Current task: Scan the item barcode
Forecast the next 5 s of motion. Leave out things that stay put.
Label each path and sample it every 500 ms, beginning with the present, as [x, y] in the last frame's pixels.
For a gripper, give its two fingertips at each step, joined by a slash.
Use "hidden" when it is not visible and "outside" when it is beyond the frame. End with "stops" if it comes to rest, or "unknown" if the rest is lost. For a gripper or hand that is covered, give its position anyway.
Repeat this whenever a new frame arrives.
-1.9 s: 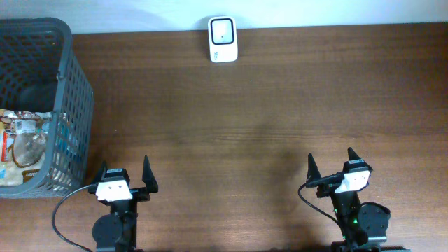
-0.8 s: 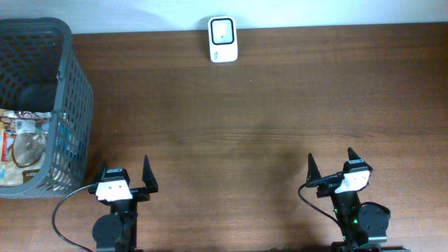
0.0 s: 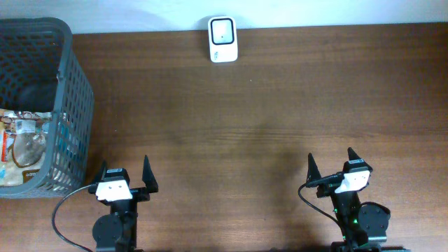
robot's left gripper: [106, 162]/[144, 157] [106, 162]/[144, 157] [106, 162]/[144, 157] [106, 162]/[144, 157] [106, 162]/[144, 157] [106, 162]/[144, 157] [144, 151]/[179, 168] [144, 150]/[183, 178] [123, 111]/[165, 130] [97, 50]/[142, 57] outside

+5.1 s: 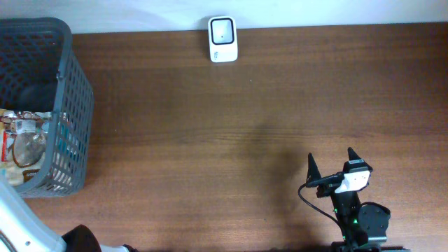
beige and brown snack pouch: [26, 146] [26, 146] [26, 146] [26, 146] [26, 146] [28, 145] [21, 125] hidden [109, 36] [188, 73] [246, 111]
robot's left gripper: outside outside outside/[5, 110] outside/[34, 131] [9, 148]/[41, 137] [31, 144]/[31, 144] outside outside outside [195, 54]/[195, 54] [256, 106]/[256, 106]

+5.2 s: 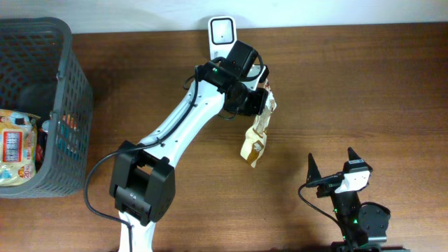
beige and brown snack pouch: [259, 124] [243, 129] [230, 134] stops
robot's left gripper: [261, 110]/[261, 110] [212, 110]/[238, 116] [165, 57]/[205, 64] [20, 55]/[67, 38] outside outside/[23, 114] [5, 131]/[31, 106] [3, 139]/[25, 112] [9, 149]/[29, 123] [18, 141]/[18, 141] outside

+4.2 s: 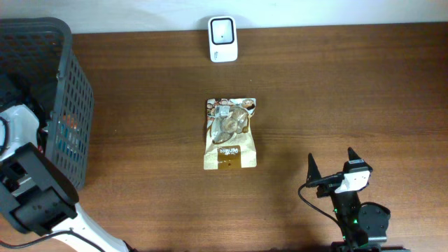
beige and brown snack pouch: [230, 134] [230, 134] [230, 134] [230, 134] [230, 134] [234, 135] [245, 137] [253, 139] stops
yellow packet with blue edges: hidden hidden [11, 97] [62, 105] [146, 120] [200, 129] [208, 133] [216, 136] stops
robot's left gripper: [11, 149]/[24, 131] [15, 140]/[15, 140] outside [24, 45]/[24, 45] [198, 94]/[198, 94] [199, 116]/[199, 116] [230, 131]/[245, 133] [206, 77]/[236, 78] outside/[12, 46] outside [5, 128]/[44, 122]

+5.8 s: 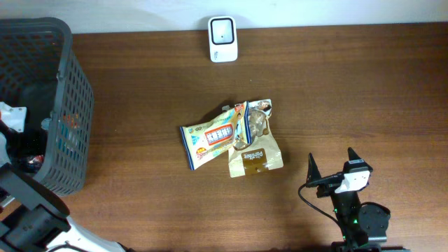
red and black packet: [33, 154] [33, 154] [33, 153] [32, 152] [31, 150] [31, 150] [34, 151] [36, 150] [38, 146] [40, 141] [39, 142]
robot's left gripper: [13, 151]/[47, 148] [27, 150]/[51, 148] [34, 149]/[48, 147] [11, 116]/[27, 113] outside/[17, 104] [23, 138]/[47, 133] [33, 144]/[53, 139] [40, 143]/[48, 141] [15, 97]/[22, 95] outside/[13, 98] [30, 129]/[48, 125]

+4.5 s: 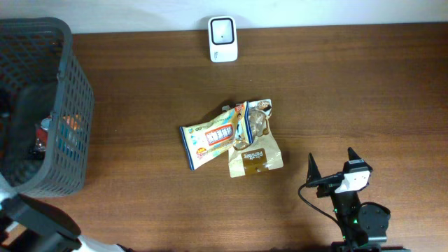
red and black packet: [40, 141] [39, 142] [38, 143] [37, 141] [36, 139] [35, 123] [31, 113] stops
robot's left gripper: outside/[10, 96] [29, 129]/[47, 124] [40, 141]/[57, 137] [42, 144]/[56, 142] [39, 140]/[48, 138] [22, 105]/[31, 103] outside/[1, 34] [17, 79]/[31, 73] [39, 116]/[58, 109] [47, 130]/[64, 125] [48, 129]/[58, 127]

